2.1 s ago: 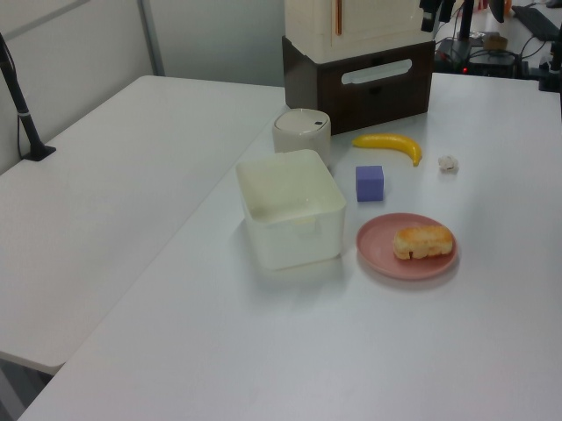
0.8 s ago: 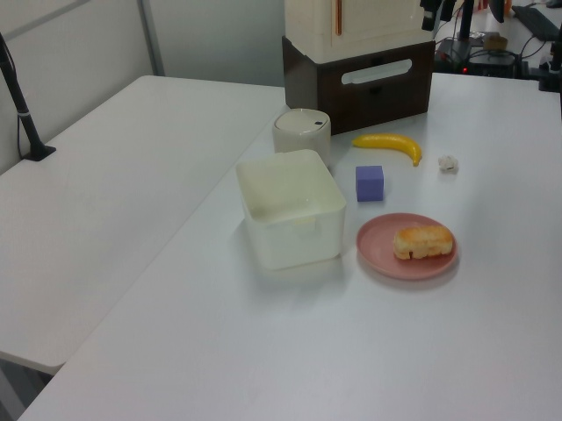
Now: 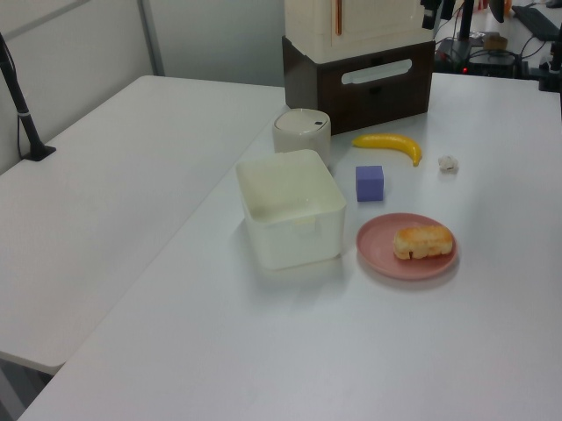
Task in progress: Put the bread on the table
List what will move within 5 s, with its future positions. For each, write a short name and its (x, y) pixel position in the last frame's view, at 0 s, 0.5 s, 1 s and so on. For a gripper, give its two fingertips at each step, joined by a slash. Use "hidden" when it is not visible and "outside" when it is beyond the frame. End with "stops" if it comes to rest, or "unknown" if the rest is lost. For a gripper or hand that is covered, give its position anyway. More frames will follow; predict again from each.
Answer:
gripper: (447, 19)/(429, 29) (446, 19)/(431, 30) (445, 20)/(431, 35) (436, 56)/(428, 73) (433, 83)/(431, 102) (438, 128)/(444, 152) (424, 163)/(434, 190) (431, 191)/(447, 220) (431, 204)/(449, 233) (431, 216)/(452, 246) (420, 231)/(441, 260)

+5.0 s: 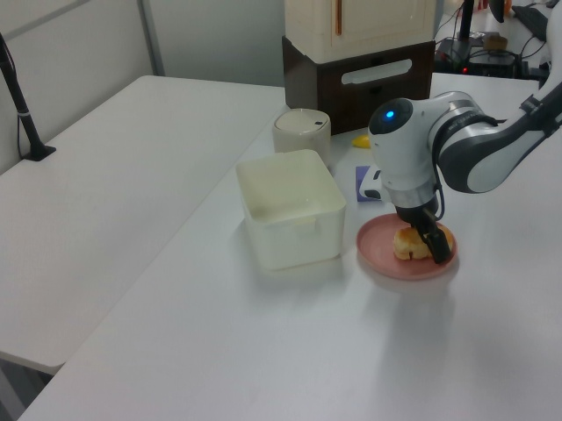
golden bread roll: (423, 242) (419, 236) (412, 226) (411, 175) (421, 164) (433, 174) (440, 179) stops
gripper: (419, 230)/(440, 260) (419, 237)/(427, 249) (414, 226)/(417, 232) (412, 174)/(413, 177) (423, 159)/(423, 163) (435, 174)/(436, 177) (440, 174)/(441, 182) (436, 158)/(442, 184) (423, 122)/(419, 148) (421, 53)/(407, 71) (442, 27)/(425, 35)

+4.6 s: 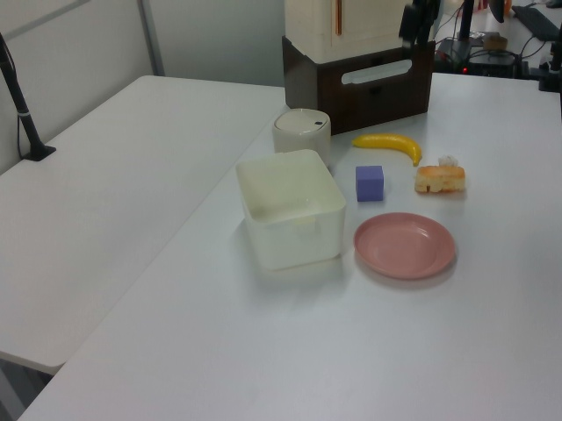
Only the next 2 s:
gripper: (422, 44)/(407, 58) (448, 26)/(429, 33) (446, 30)/(424, 32) (446, 32)/(424, 34) (440, 34)/(418, 36)

